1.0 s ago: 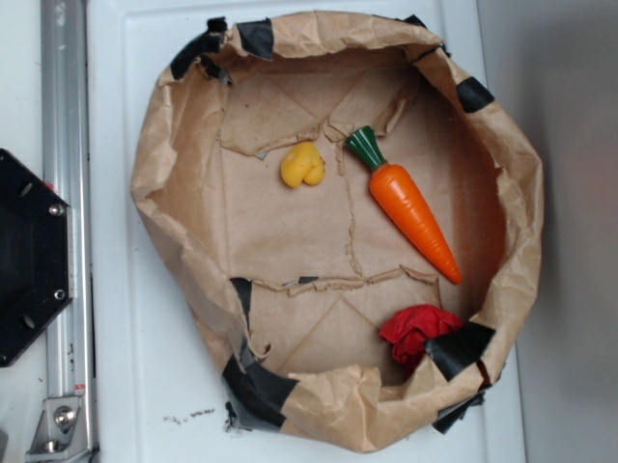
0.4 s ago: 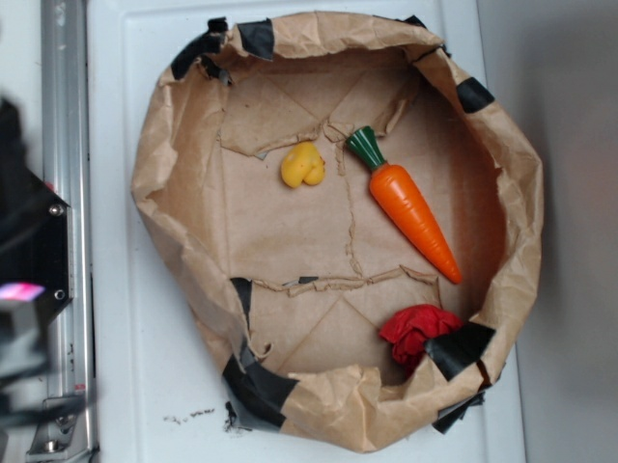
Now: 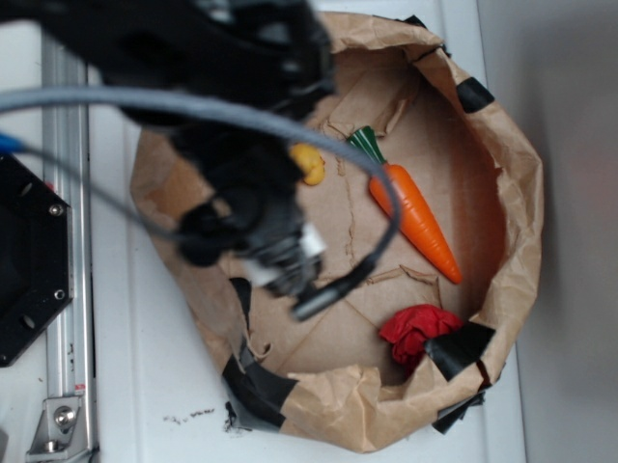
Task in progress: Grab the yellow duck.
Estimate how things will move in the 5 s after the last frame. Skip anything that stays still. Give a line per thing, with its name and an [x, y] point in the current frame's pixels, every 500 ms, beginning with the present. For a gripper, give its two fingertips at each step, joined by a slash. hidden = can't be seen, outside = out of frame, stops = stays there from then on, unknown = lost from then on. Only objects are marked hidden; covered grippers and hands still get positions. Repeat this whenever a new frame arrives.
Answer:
yellow rubber duck: [302, 165] hidden [302, 165] [302, 165] [302, 165] [301, 164] [297, 157] [292, 155] [298, 169] stops
black robot gripper: [209, 174]/[274, 243] [289, 174]/[342, 226] [270, 150]/[319, 195] [263, 140]/[310, 182] [266, 139]/[312, 180] [267, 136]/[314, 175] [263, 123]/[308, 160] [256, 118]/[302, 156] [251, 115]/[300, 152] [250, 110]/[300, 146] [259, 109]/[306, 146]

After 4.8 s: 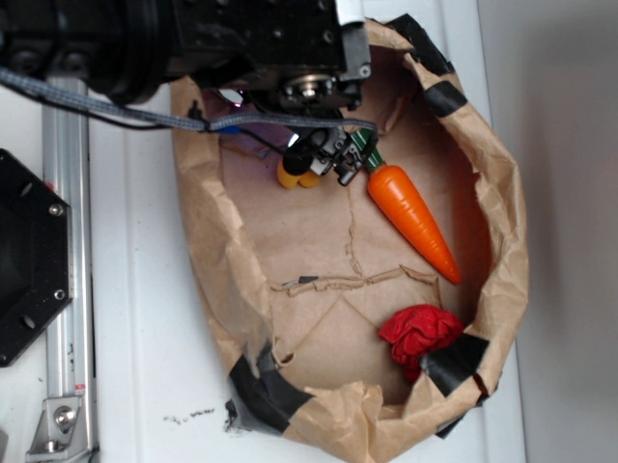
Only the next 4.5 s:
yellow rubber duck: [298, 167] [301, 166] [303, 165] [282, 195] [274, 210] [273, 206] [273, 197] [273, 197] [273, 197] hidden
black robot gripper: [251, 108]/[300, 145] [270, 110]/[314, 148] [282, 113]/[323, 151] [264, 144]/[305, 182] [261, 167]/[301, 204] [260, 182]/[298, 218] [258, 189]/[296, 227] [257, 190]/[294, 230] [255, 187]/[295, 229] [252, 178]/[299, 223]

